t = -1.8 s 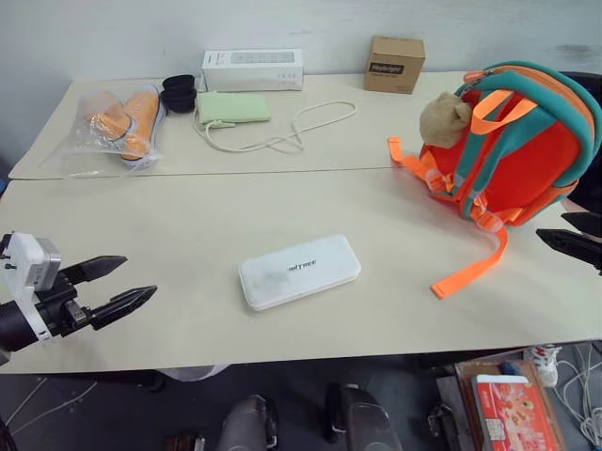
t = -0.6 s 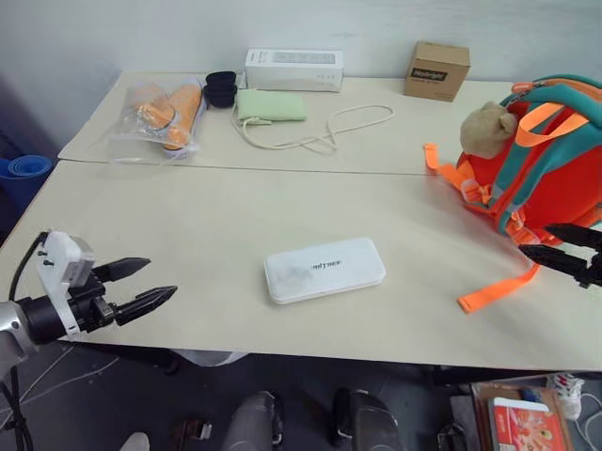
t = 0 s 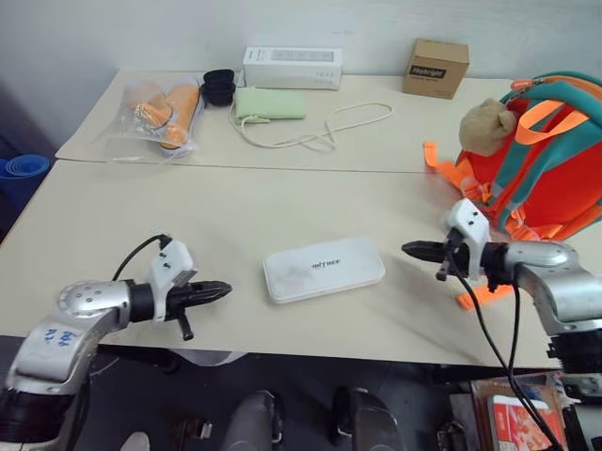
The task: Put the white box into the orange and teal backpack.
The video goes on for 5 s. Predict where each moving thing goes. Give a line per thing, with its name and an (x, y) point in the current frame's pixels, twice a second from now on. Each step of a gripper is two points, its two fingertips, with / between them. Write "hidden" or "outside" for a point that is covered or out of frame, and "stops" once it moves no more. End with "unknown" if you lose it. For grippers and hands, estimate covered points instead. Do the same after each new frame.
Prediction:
flat white box: (324, 270) (318, 272) (317, 273) (317, 274) (317, 274) (320, 274) (321, 271) (320, 261) (325, 205) (313, 168) (286, 166)
orange and teal backpack: (548, 157) (548, 157) (548, 157) (548, 157) (548, 157) (548, 157) (548, 157) (548, 157) (548, 157) (543, 155) (531, 152)
beige plush zipper charm: (485, 128) (485, 128) (485, 128) (485, 128) (485, 128) (485, 128) (485, 128) (485, 128) (485, 128) (479, 126) (464, 122)
left gripper: (229, 287)/(232, 288) (254, 264)/(258, 265) (252, 262)/(256, 263) (251, 262)/(254, 264) (238, 263)/(247, 269) (246, 261)/(260, 263) (281, 260)/(294, 256) (296, 255)/(305, 250) (288, 207)/(295, 201) (273, 176)/(280, 169) (256, 174)/(262, 167)
right gripper: (404, 247)/(401, 248) (385, 269)/(383, 270) (380, 276)/(377, 276) (379, 281)/(377, 281) (380, 284)/(378, 285) (383, 283)/(380, 284) (382, 281)/(380, 282) (382, 283)/(379, 284) (467, 241)/(456, 246) (527, 193)/(503, 199) (482, 179)/(465, 181)

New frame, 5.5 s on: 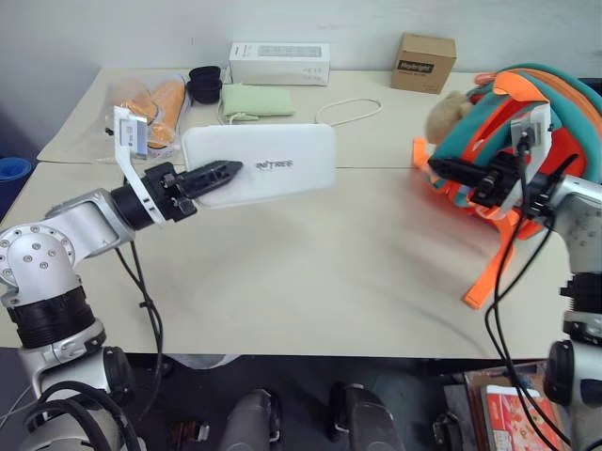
flat white box: (260, 164) (269, 144) (287, 121) (300, 137) (333, 168) (383, 172) (373, 185) (363, 198) hidden hidden hidden
orange and teal backpack: (518, 148) (464, 177) (437, 193) (440, 192) (457, 197) (487, 209) (476, 217) (465, 225) (459, 223) stops
beige plush zipper charm: (449, 118) (387, 168) (363, 196) (367, 198) (382, 200) (407, 195) (392, 213) (377, 230) (363, 221) (374, 221) (388, 218)
left gripper: (238, 171)/(244, 164) (244, 154)/(250, 147) (255, 134)/(261, 126) (270, 142)/(272, 141) (312, 163)/(311, 171) (367, 165)/(368, 174) (356, 180)/(356, 189) (345, 194)/(345, 205) (370, 185)/(366, 208) (311, 147)/(313, 191) (379, 186)/(389, 235)
right gripper: (436, 164)/(427, 163) (422, 221)/(414, 223) (420, 255)/(413, 258) (422, 254)/(415, 257) (421, 255)/(415, 259) (415, 258)/(408, 262) (421, 272)/(414, 276) (427, 286)/(420, 290) (418, 288)/(411, 292) (410, 285)/(404, 288) (408, 281)/(402, 285)

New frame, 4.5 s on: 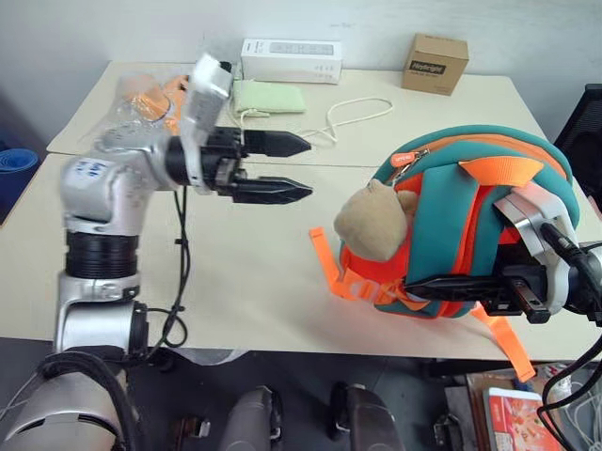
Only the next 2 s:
orange and teal backpack: (461, 221) (462, 219) (461, 220) (451, 222) (444, 213)
beige plush zipper charm: (374, 221) (388, 218) (382, 216) (318, 163) (305, 247)
left gripper: (311, 147)/(313, 191) (379, 186)/(389, 235) (365, 199)/(369, 220) (302, 145)/(304, 162) (295, 226)/(294, 241)
right gripper: (410, 285)/(404, 288) (408, 281)/(402, 285) (407, 281)/(400, 285) (431, 286)/(424, 289) (437, 272)/(431, 275)

